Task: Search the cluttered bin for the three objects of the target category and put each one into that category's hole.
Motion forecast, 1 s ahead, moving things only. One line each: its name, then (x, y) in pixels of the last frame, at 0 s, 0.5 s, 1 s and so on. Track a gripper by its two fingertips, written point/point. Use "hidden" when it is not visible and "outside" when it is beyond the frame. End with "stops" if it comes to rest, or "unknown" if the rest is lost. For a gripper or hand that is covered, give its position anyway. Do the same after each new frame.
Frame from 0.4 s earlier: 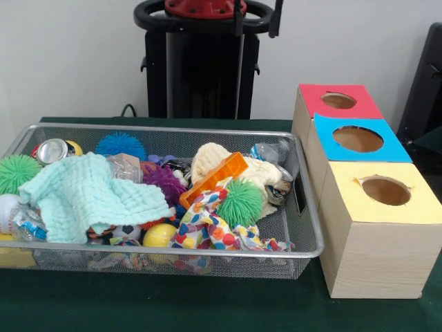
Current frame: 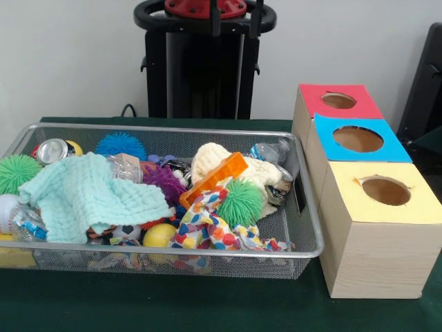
gripper: (245, 34)/(215, 33) (235, 55)/(201, 53) (221, 90)/(183, 87)

